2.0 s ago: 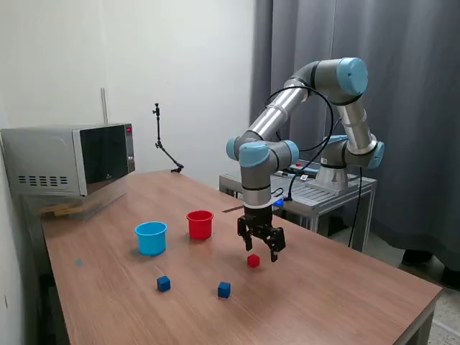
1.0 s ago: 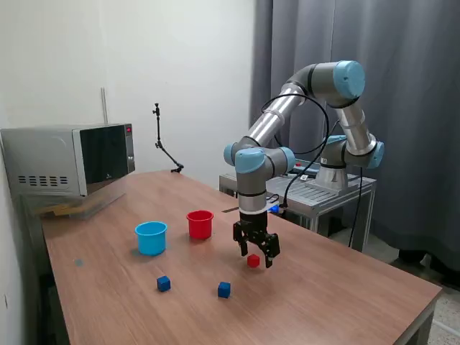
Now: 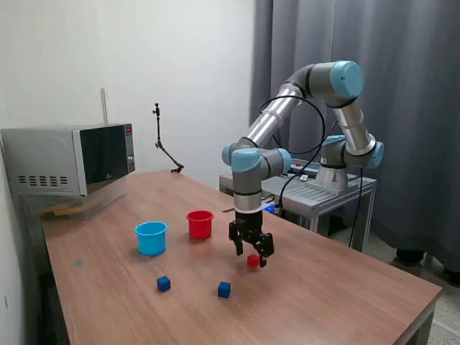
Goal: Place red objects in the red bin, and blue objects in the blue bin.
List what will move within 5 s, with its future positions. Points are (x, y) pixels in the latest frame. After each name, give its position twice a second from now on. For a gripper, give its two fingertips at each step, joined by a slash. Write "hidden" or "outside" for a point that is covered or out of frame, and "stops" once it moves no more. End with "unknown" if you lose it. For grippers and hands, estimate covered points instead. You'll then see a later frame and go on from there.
gripper: (241, 255)/(263, 265) (243, 256)/(265, 267) (245, 253)/(266, 263) (243, 249)/(264, 260) (243, 249)/(265, 260) (244, 250)/(266, 260) (246, 252)/(269, 262) (248, 254)/(271, 265) (248, 255)/(271, 265) (259, 263)/(259, 263) (255, 257)/(255, 257)

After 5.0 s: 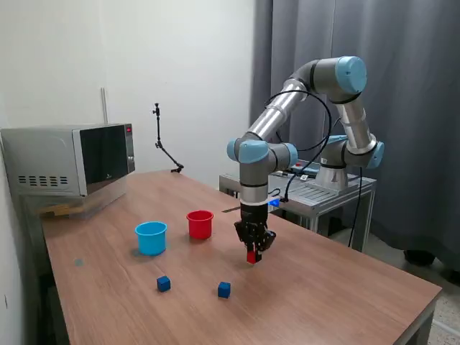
red cube: (253, 257) (223, 211) (213, 203) (208, 199) (207, 200) (208, 202) (208, 203) (208, 203) (208, 203) hidden hidden
gripper: (255, 257)/(255, 257) (224, 213)/(224, 213) (215, 205)/(215, 205) (210, 201)/(210, 201) (209, 202)/(209, 202) (209, 204)/(209, 204) (210, 205)/(210, 205) (209, 205)/(209, 205) (209, 205)/(209, 205) (207, 200)/(211, 206) (206, 197)/(213, 206)

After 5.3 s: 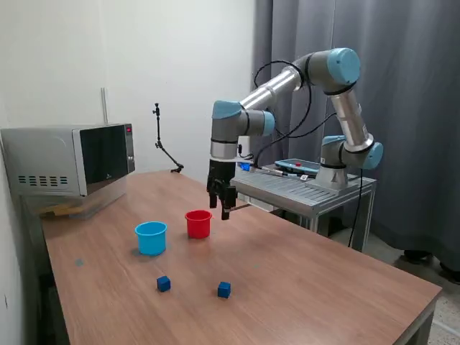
gripper: (213, 208)/(224, 218) (224, 223)/(229, 236) (236, 236)/(237, 251) (238, 252)/(240, 270) (232, 262)/(235, 281) (230, 267)/(227, 286) (236, 270)/(231, 290) (240, 273)/(236, 293) (239, 273)/(236, 293) (238, 274)/(233, 294) (235, 277)/(230, 298)

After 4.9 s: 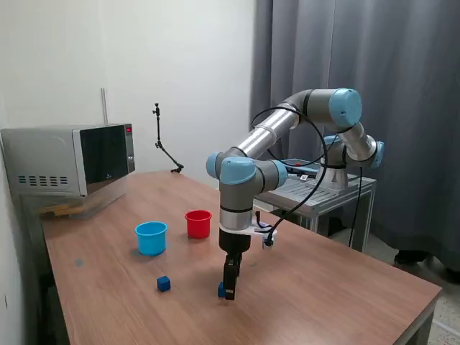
blue cube: (224, 290) (224, 290) (224, 290) (224, 290) (224, 290) (224, 290) (224, 290) (224, 290) (224, 291) (223, 287) (204, 254)
gripper: (236, 277)/(231, 298) (232, 276)/(228, 297) (231, 276)/(227, 296) (229, 276)/(224, 296) (227, 278)/(222, 298) (228, 279)/(223, 299) (228, 279)/(223, 299) (228, 279)/(223, 299) (225, 293)/(225, 293) (224, 290)/(224, 290) (204, 251)/(204, 251)

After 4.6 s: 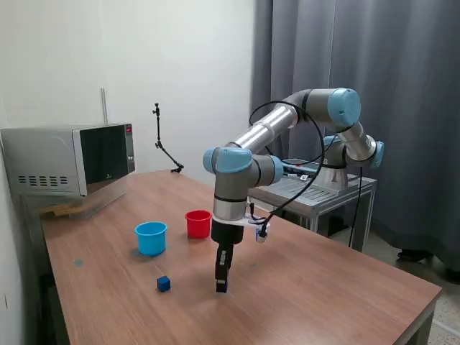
blue cube: (222, 285) (200, 246) (179, 223) (168, 214) (164, 211) (161, 215) (158, 216) (158, 217) (157, 219) (157, 219) hidden
gripper: (223, 286)/(223, 286) (200, 245)/(200, 245) (178, 224)/(178, 224) (168, 216)/(168, 216) (164, 213)/(164, 213) (161, 217)/(161, 217) (158, 218)/(158, 218) (157, 220)/(157, 220) (157, 221)/(157, 221) (156, 222)/(156, 222) (157, 214)/(158, 224)

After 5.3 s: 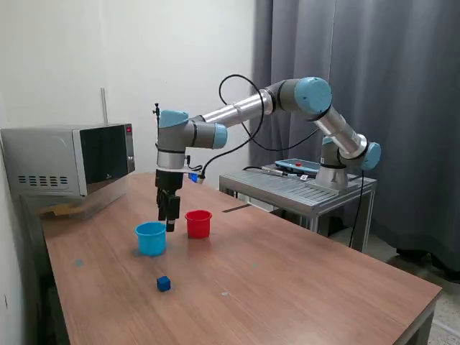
gripper: (163, 221)/(171, 231) (169, 233)/(187, 242) (169, 250)/(188, 261) (165, 255)/(184, 266) (164, 265)/(183, 277) (162, 270)/(181, 282) (161, 272)/(178, 285) (159, 271)/(175, 284) (160, 274)/(176, 287) (158, 274)/(174, 287) (161, 280)/(168, 285)

